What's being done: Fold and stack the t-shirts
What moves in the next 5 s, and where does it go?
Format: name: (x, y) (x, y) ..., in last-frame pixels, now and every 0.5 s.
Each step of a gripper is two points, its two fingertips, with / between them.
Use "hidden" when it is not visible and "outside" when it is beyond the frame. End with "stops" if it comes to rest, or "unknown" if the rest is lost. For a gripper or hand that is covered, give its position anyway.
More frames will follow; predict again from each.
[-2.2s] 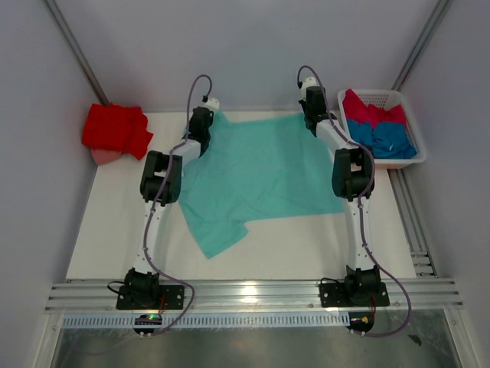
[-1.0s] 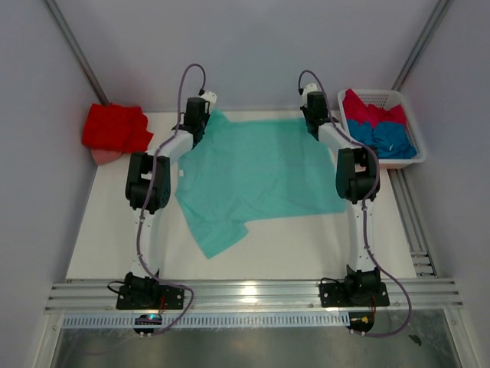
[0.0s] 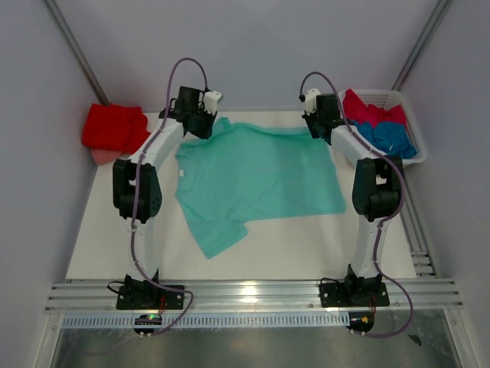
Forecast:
teal t-shirt: (253, 179) (253, 182) (253, 188) (253, 189) stops
robot's left gripper: (211, 135)/(211, 135) (209, 140)/(209, 141) (209, 165)/(209, 165) (210, 172)/(210, 173) (202, 173)/(202, 173) (182, 170)/(182, 171) (181, 168)/(181, 168) (182, 172)/(183, 174) (177, 165)/(188, 175) (183, 179)/(194, 188) (192, 176)/(203, 182)
robot's right gripper: (315, 129)/(315, 129) (316, 137)/(316, 137) (317, 157)/(317, 157) (316, 166)/(316, 166) (329, 168)/(329, 168) (334, 164)/(334, 164) (332, 166)/(332, 166) (326, 174)/(338, 168) (324, 169)/(341, 160) (319, 168)/(335, 160) (314, 169)/(330, 160)

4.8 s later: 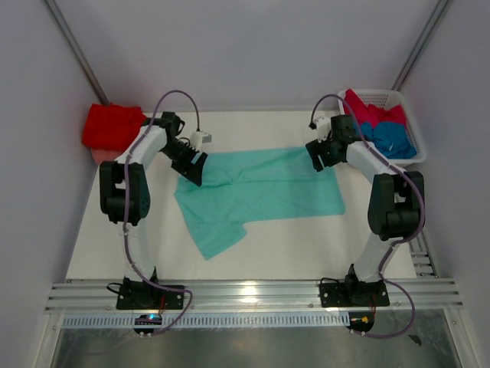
robot's left gripper: (191, 178)/(201, 185) (197, 172)/(207, 178) (202, 183)/(206, 189) (199, 175)/(204, 182) (201, 178)/(207, 183) (202, 180)/(207, 186) (208, 179)/(211, 187) (215, 181)/(216, 190) (212, 174)/(213, 186) (206, 174)/(213, 187) (205, 166)/(214, 180)

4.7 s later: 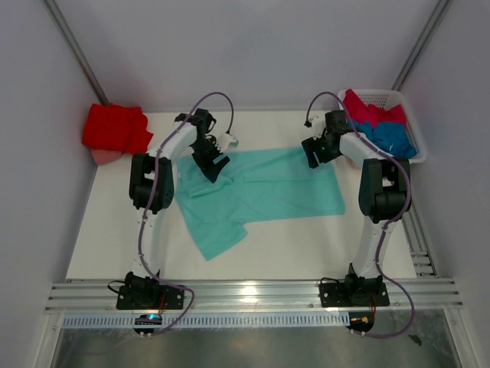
robot's left gripper: (206, 169)/(215, 182) (205, 160)/(214, 174) (205, 151)/(216, 165) (207, 165)/(218, 178) (207, 170)/(216, 185) (209, 170)/(219, 184) (216, 162)/(227, 178) (218, 164)/(229, 179) (216, 170)/(227, 184) (215, 170)/(226, 185) (226, 184)/(235, 198)

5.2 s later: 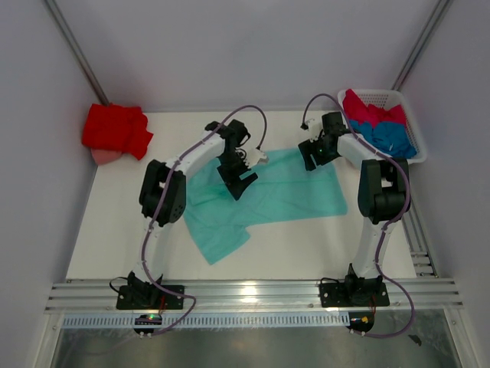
robot's left gripper: (230, 185)/(238, 199) (235, 184)/(244, 197) (232, 172)/(243, 187) (228, 175)/(239, 189) (228, 182)/(239, 195) (236, 183)/(246, 195) (236, 179)/(245, 193) (222, 177)/(233, 192) (225, 186)/(236, 199) (222, 187)/(232, 199) (215, 178)/(227, 191)
robot's right gripper: (307, 169)/(321, 161) (307, 169)/(321, 161) (307, 169)/(322, 161) (307, 169)/(322, 161) (307, 169)/(322, 161) (307, 168)/(322, 160) (308, 164)/(323, 156) (309, 165)/(324, 157) (309, 172)/(324, 164) (317, 171)/(332, 163) (315, 170)/(330, 162)

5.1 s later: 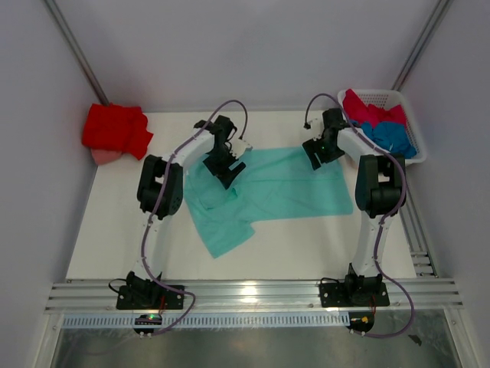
teal t-shirt: (259, 192) (259, 192) (259, 192) (257, 191) (254, 190) (254, 190) (253, 191) (251, 192) (250, 192) (247, 191) (241, 190)
robot's left gripper: (215, 175)/(228, 188) (214, 171)/(226, 184) (207, 166)/(220, 179) (201, 167)/(215, 179) (195, 166)/(209, 178) (191, 167)/(205, 178) (190, 167)/(204, 179) (188, 168)/(202, 179) (188, 168)/(202, 179) (184, 168)/(198, 180) (180, 167)/(194, 180)
robot's right gripper: (314, 169)/(329, 161) (311, 153)/(327, 146) (310, 161)/(325, 154) (312, 165)/(327, 157) (315, 166)/(330, 158) (323, 167)/(339, 159) (327, 170)/(343, 161) (324, 171)/(339, 163) (323, 169)/(339, 161) stops

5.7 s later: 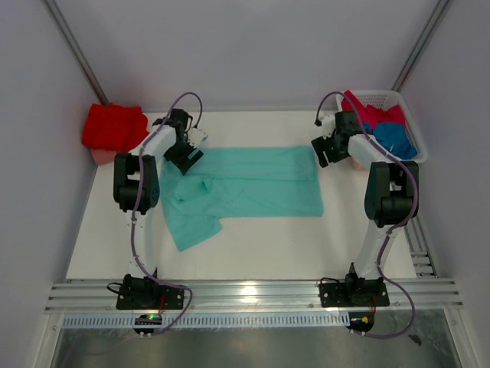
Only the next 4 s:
robot's left gripper: (169, 161)/(184, 175) (179, 159)/(194, 172) (190, 148)/(206, 163) (171, 202)/(185, 222) (166, 222)/(175, 245) (177, 223)/(183, 247) (173, 228)/(177, 253) (180, 231)/(185, 255) (178, 240)/(181, 263)
robot's right gripper: (322, 164)/(338, 157) (317, 163)/(333, 155) (310, 174)/(322, 162) (323, 206)/(334, 189) (323, 210)/(333, 194) (314, 213)/(323, 196) (314, 211)/(323, 195) (310, 200)/(320, 185) (309, 198)/(320, 183)

